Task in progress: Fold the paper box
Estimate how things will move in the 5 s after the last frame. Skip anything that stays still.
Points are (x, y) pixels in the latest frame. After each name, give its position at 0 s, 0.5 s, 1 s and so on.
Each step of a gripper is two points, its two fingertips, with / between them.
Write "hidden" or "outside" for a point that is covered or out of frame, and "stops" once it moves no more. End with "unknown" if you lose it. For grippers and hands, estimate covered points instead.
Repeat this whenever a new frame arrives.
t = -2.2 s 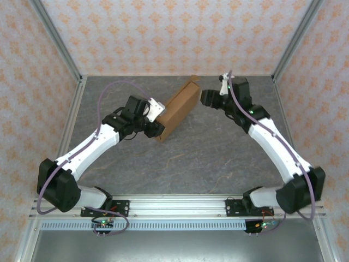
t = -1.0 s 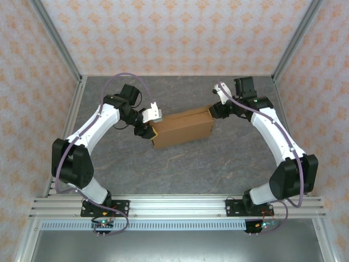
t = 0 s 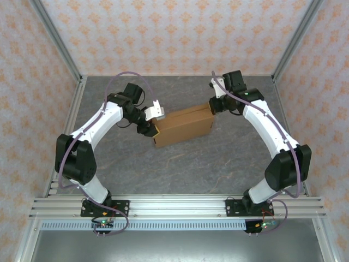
robot's left gripper: (157, 125)/(159, 133) (159, 124)/(161, 131) (159, 123)/(161, 131) (159, 123)/(161, 131) (158, 123)/(160, 131) (159, 123)/(161, 131) (155, 116)/(161, 128) (147, 109)/(157, 121) (145, 119)/(152, 125) (149, 118)/(153, 121) (151, 116)/(153, 118)
robot's right gripper: (212, 105)/(212, 105) (214, 104)/(214, 104) (214, 105)/(214, 105) (214, 106)/(214, 106) (214, 106)/(214, 106) (215, 108)/(215, 108) stops

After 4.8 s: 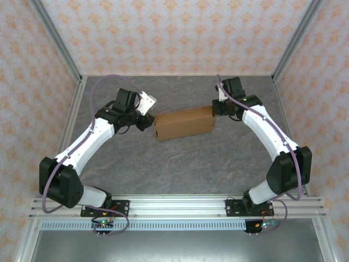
robot's left gripper: (150, 117)/(153, 119) (153, 118)/(153, 118) (154, 116)/(154, 116) (155, 115)/(155, 115) stops

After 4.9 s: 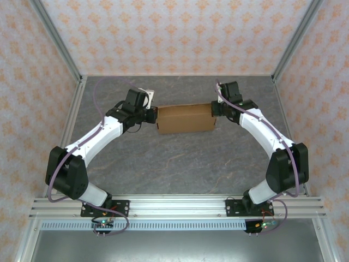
robot's left gripper: (156, 113)/(156, 113) (155, 113)/(155, 113) (154, 113)/(154, 113) (155, 113)/(155, 113) (154, 114)/(155, 115) (150, 118)/(157, 119) (146, 119)/(159, 121) (148, 116)/(159, 114) (153, 117)/(160, 115) stops
robot's right gripper: (217, 107)/(217, 107) (213, 111)/(222, 110) (218, 106)/(229, 107) (212, 103)/(219, 107) (213, 109)/(218, 113) stops

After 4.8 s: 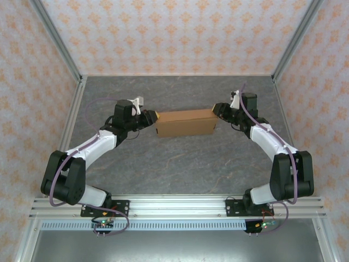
brown cardboard box: (187, 123) (187, 122) (187, 122) (186, 122) (186, 122) (186, 121) (187, 120) (188, 124) (186, 128) (183, 130) (183, 130)
robot's left gripper: (155, 117)/(157, 116) (153, 119)/(159, 115) (154, 117)/(158, 115) (154, 116)/(158, 114) (153, 117)/(158, 115) (154, 116)/(158, 115) (155, 115)/(160, 113) (157, 123)/(162, 122) (156, 134)/(162, 134) (154, 145)/(160, 144) (150, 133)/(160, 131)
robot's right gripper: (214, 109)/(218, 111) (214, 109)/(217, 110) (214, 108)/(220, 111) (215, 106)/(222, 110) (215, 113)/(218, 115) (215, 111)/(217, 112) (215, 109)/(217, 111) (217, 118)/(220, 119) (216, 128)/(219, 129) (214, 135)/(217, 136) (208, 126)/(216, 129)

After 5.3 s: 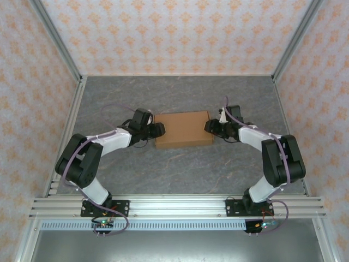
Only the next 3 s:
brown cardboard box: (183, 129) (180, 116) (178, 108) stops
robot's left gripper: (154, 132)/(163, 130) (151, 117)/(159, 114) (149, 110)/(160, 106) (123, 109)/(140, 105) (95, 130)/(115, 124) (98, 125)/(117, 121) (107, 123)/(125, 122)
robot's right gripper: (206, 128)/(212, 130) (201, 114)/(206, 117) (199, 106)/(207, 110) (226, 99)/(242, 102) (245, 124)/(265, 130) (235, 123)/(254, 126) (237, 118)/(255, 122)

